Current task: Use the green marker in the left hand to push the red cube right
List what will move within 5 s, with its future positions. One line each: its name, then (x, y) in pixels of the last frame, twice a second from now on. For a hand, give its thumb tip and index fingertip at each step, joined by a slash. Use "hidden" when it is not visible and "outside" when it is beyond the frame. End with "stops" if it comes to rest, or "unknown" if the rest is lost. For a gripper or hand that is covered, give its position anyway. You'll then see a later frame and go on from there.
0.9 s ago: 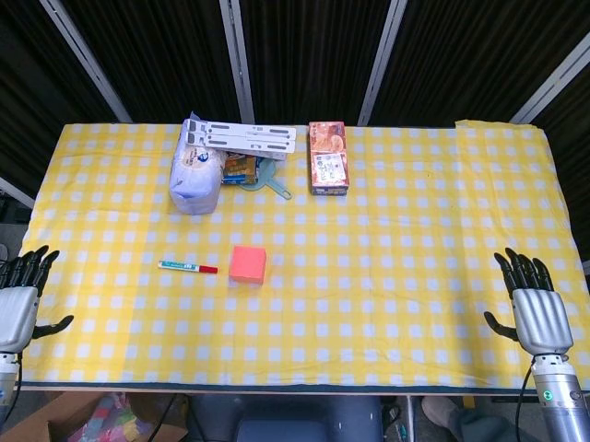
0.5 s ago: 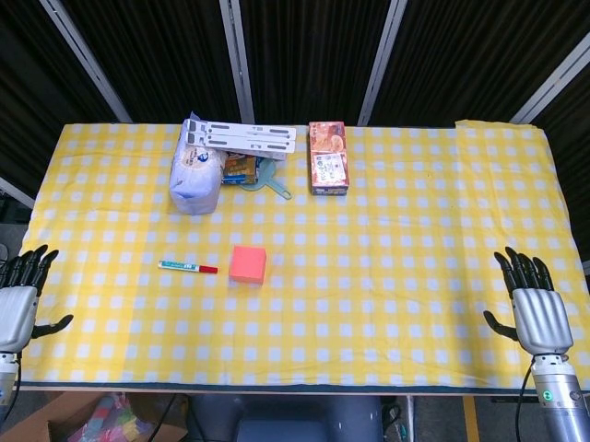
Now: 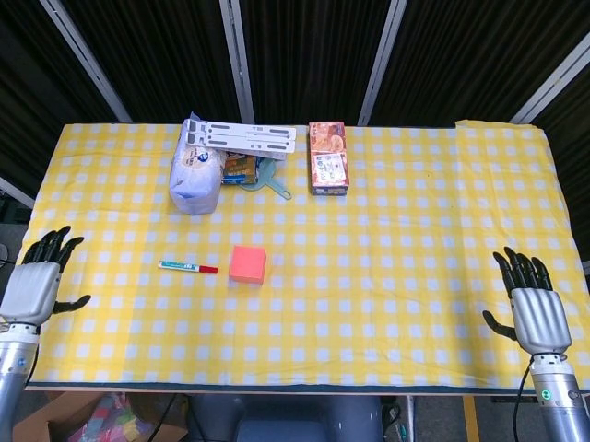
green marker with red cap: (188, 267) (188, 267) (188, 267) (188, 266) (184, 264) (186, 262) (214, 264) (238, 272) (248, 272) (271, 275) (270, 275)
red cube: (248, 264) (248, 264) (248, 264) (248, 264) (248, 264) (248, 264) (265, 269) (282, 275) (292, 277) (318, 282) (320, 283)
left robot hand: (89, 296)/(83, 239) (135, 277)/(133, 246) (166, 271)/(166, 252) (175, 269)/(175, 257) (172, 267)/(172, 259) (173, 265)/(173, 258) (204, 266)/(204, 259) (227, 273)/(228, 265) (235, 273)/(236, 266) (259, 275)/(260, 268) (257, 276)/(259, 267)

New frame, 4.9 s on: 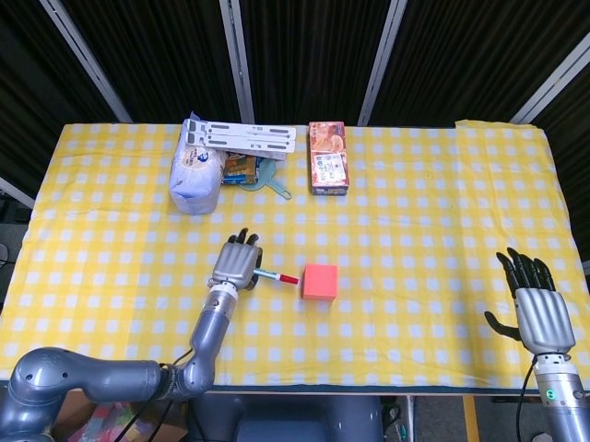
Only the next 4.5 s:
green marker with red cap: (269, 274) (275, 276) (304, 281) (327, 287) (325, 284) (291, 268) (206, 262) (188, 266) stops
red cube: (320, 283) (320, 283) (349, 288) (371, 292) (377, 294) stops
left robot hand: (256, 275)/(258, 267) (262, 276)/(263, 269) (291, 280)/(293, 273) (313, 286)/(315, 278) (312, 284)/(314, 276) (275, 268)/(277, 261) (190, 264)/(191, 257) (166, 269)/(167, 244) (148, 278)/(146, 231) (96, 296)/(86, 234)

